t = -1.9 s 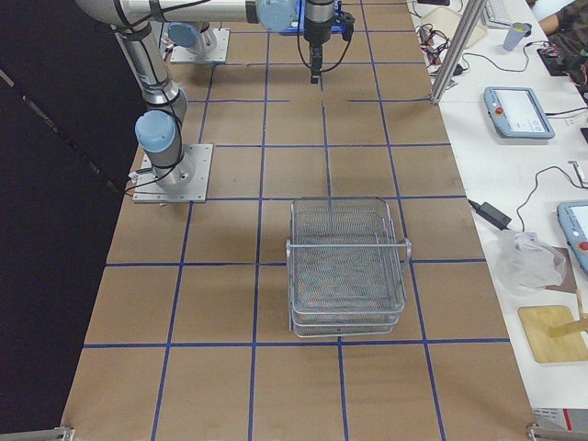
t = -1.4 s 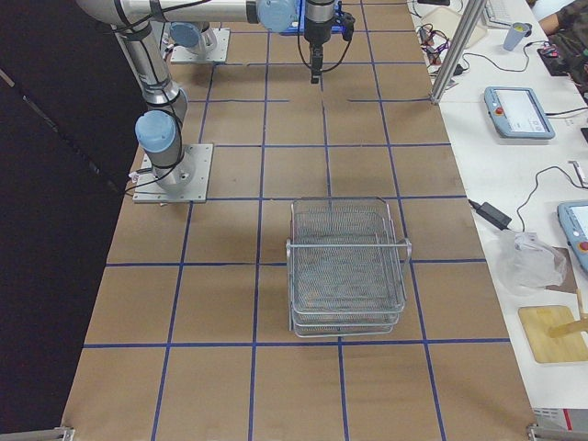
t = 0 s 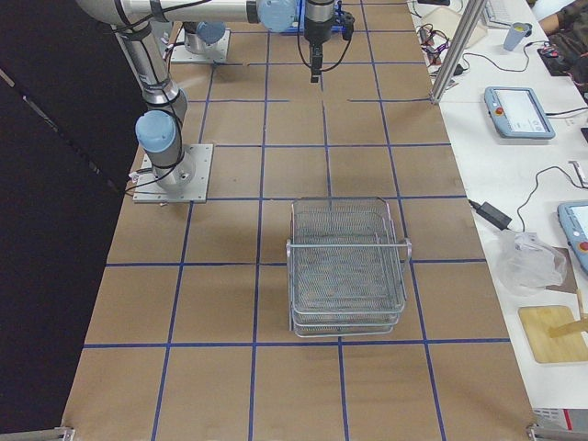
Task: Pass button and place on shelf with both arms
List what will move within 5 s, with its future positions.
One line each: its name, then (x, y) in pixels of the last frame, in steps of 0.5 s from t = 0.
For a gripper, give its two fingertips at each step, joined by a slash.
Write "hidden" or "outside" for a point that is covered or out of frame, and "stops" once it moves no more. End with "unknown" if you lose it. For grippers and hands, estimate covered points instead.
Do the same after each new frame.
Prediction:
left gripper: (315, 82)/(315, 77) (315, 82)/(315, 77) (315, 82)/(315, 77) (315, 82)/(315, 77) (315, 82)/(315, 78) (314, 83)/(314, 78) (315, 83)/(315, 79) (314, 75)/(315, 70) (310, 50)/(313, 45) (305, 27)/(310, 22) (294, 14)/(297, 9)

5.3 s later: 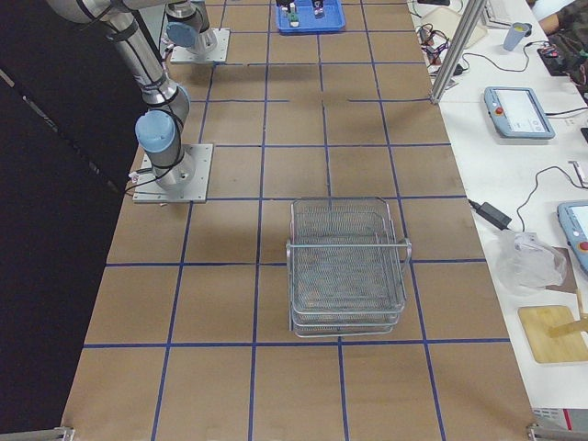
red-capped push button: (319, 11) (315, 9) (313, 7) (313, 6) (312, 7) (311, 8) (320, 65) (334, 141) (339, 196) (338, 228) (337, 228)
left gripper: (288, 6)/(291, 2) outside outside (309, 7)/(312, 2) (308, 9)/(314, 6) (306, 11)/(316, 10) (315, 68)/(327, 69) (328, 146)/(341, 147) (332, 200)/(346, 202) (329, 230)/(346, 233) (321, 219)/(350, 228)
right gripper: (315, 9)/(322, 9) (311, 7)/(319, 7) (309, 5)/(317, 5) (311, 5)/(320, 5) outside outside outside (341, 12)/(344, 5) (336, 12)/(341, 9) (326, 8)/(333, 16) (313, 6)/(317, 5)

